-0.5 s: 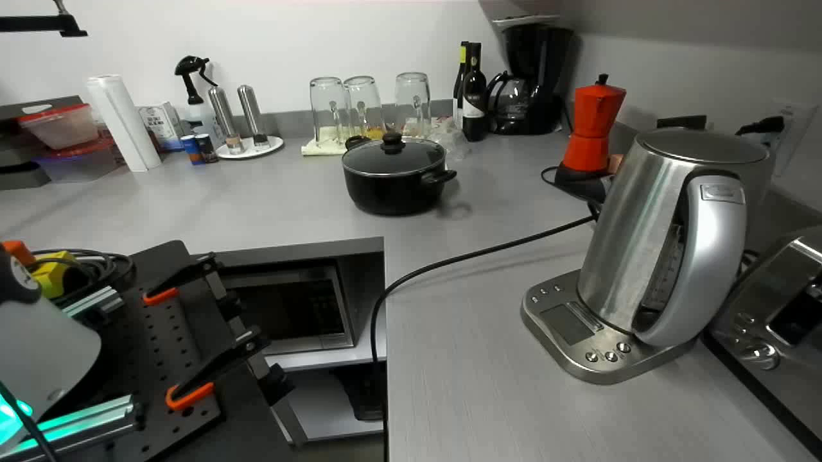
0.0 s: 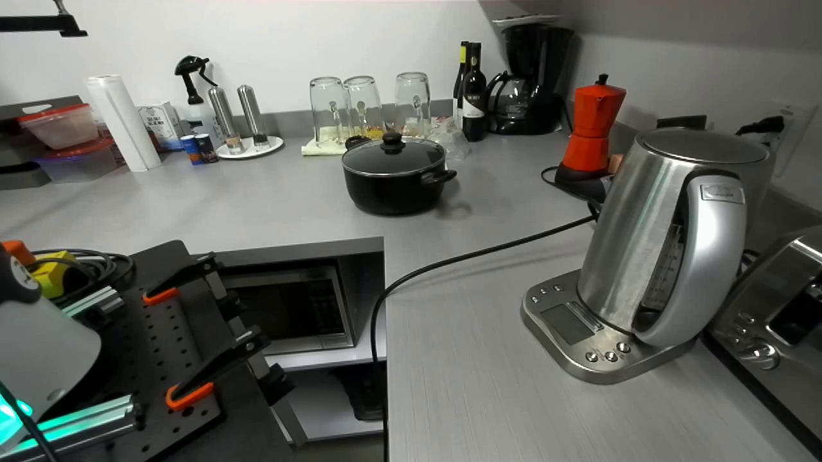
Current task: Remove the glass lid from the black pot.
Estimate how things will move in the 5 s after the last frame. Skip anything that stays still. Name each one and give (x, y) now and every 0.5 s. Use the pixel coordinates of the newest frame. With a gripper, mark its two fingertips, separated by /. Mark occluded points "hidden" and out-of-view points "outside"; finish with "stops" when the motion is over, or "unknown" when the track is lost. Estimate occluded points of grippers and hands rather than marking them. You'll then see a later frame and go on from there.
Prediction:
gripper: outside outside outside outside/(373, 4) (435, 25)/(383, 41) (430, 61)/(385, 72) (422, 96)/(382, 102) (418, 120)/(381, 125) (413, 135)/(378, 139) (407, 142)/(383, 145) (405, 139)/(387, 141)

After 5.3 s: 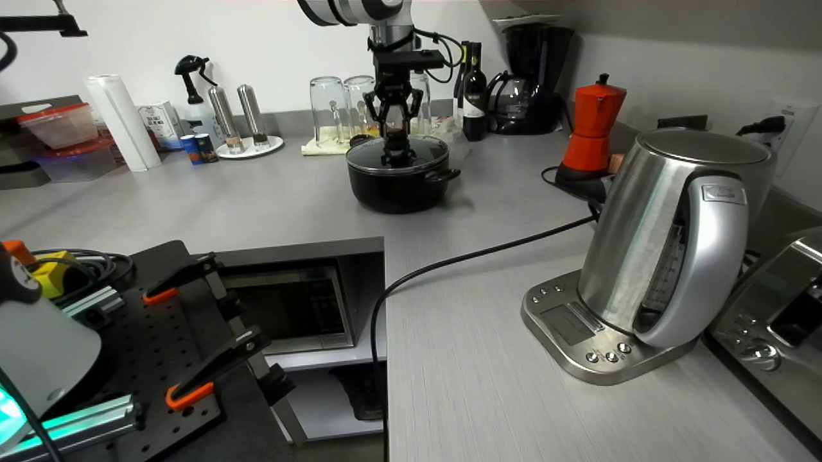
glass lid with black knob: (397, 151) (387, 135) (353, 146) (319, 158) (292, 167) (274, 174) (271, 182) (272, 200) (275, 209) stops
gripper: (405, 137)/(387, 139) (395, 118)/(377, 122) (363, 124)/(345, 128) (324, 143)/(308, 147) (294, 152)/(279, 157) (278, 157)/(264, 162) (273, 163)/(262, 169) (275, 183)/(264, 189) (276, 192)/(266, 198) stops

